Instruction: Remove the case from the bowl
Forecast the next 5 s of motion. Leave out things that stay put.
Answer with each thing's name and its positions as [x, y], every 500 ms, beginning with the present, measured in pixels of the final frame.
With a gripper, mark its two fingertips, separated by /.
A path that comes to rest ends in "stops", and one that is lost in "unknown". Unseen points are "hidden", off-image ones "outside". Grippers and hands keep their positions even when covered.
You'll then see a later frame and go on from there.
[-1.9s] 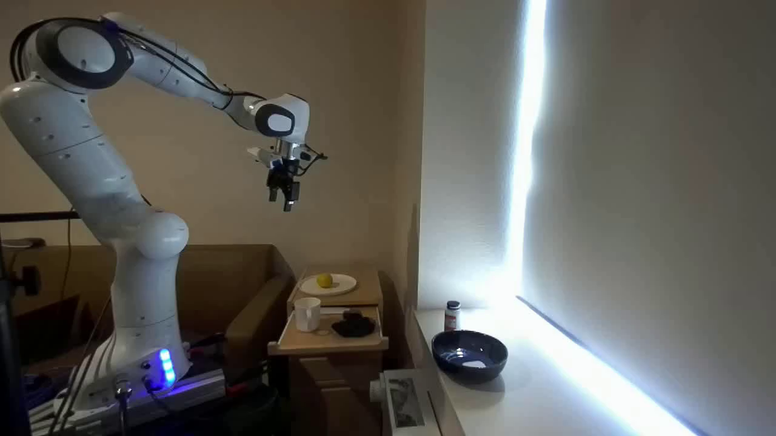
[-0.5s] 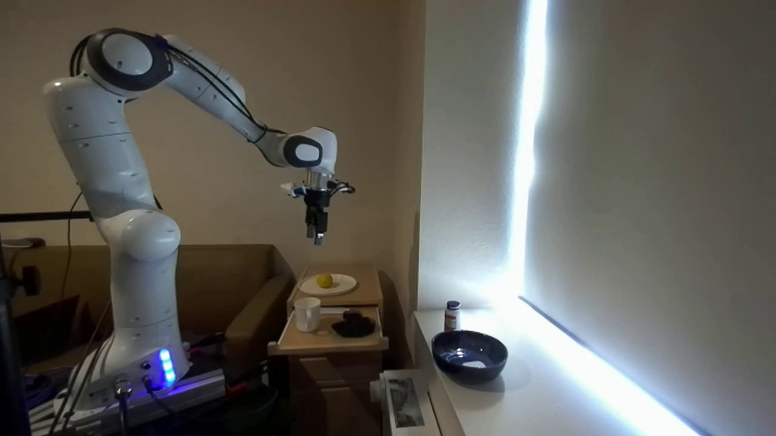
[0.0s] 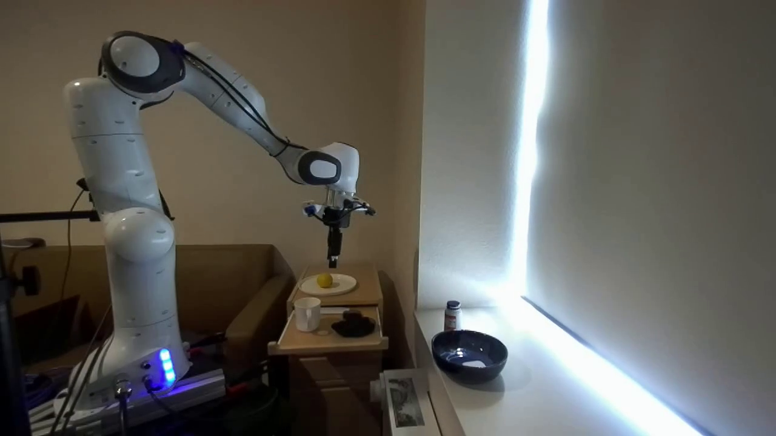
small white case: [474, 366] [474, 366] [474, 366] [474, 366] [474, 366] [474, 366] [474, 366] [474, 366] [472, 365] [471, 363] [483, 342]
gripper: [334, 267]/[331, 260] [355, 287]/[361, 278] [386, 302]/[401, 290] [399, 311]/[420, 301] [432, 331]/[461, 323] [442, 339]/[474, 333] [442, 352]/[477, 349] [451, 363]/[487, 361] [453, 369]/[487, 368] [457, 370]/[483, 369] [471, 346]/[496, 341]

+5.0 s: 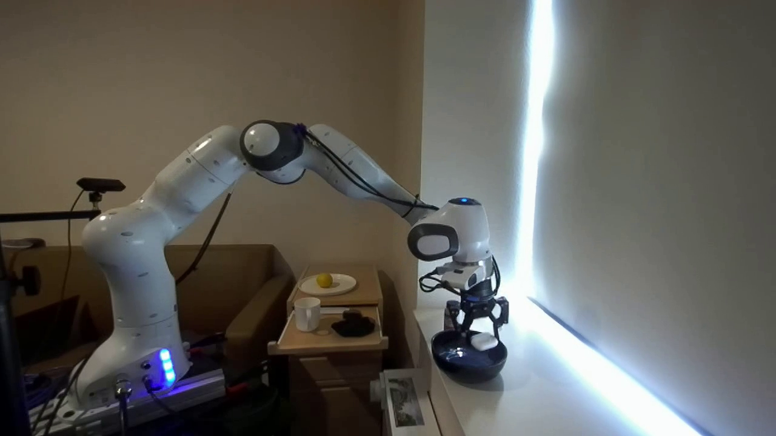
small white case: [483, 342] [476, 280] [447, 267] [423, 259] [420, 269] [422, 284] [427, 296] [429, 302] [432, 308] [433, 314] [433, 320]
gripper: [471, 346]/[496, 341] [464, 280]/[483, 269] [424, 262]/[438, 250] [413, 264]/[426, 253] [413, 281]/[426, 271] [414, 289]/[428, 280] [424, 301]/[440, 292] [428, 304]/[444, 295] [427, 315]/[443, 307] [426, 320]/[442, 312] [425, 326]/[442, 319]

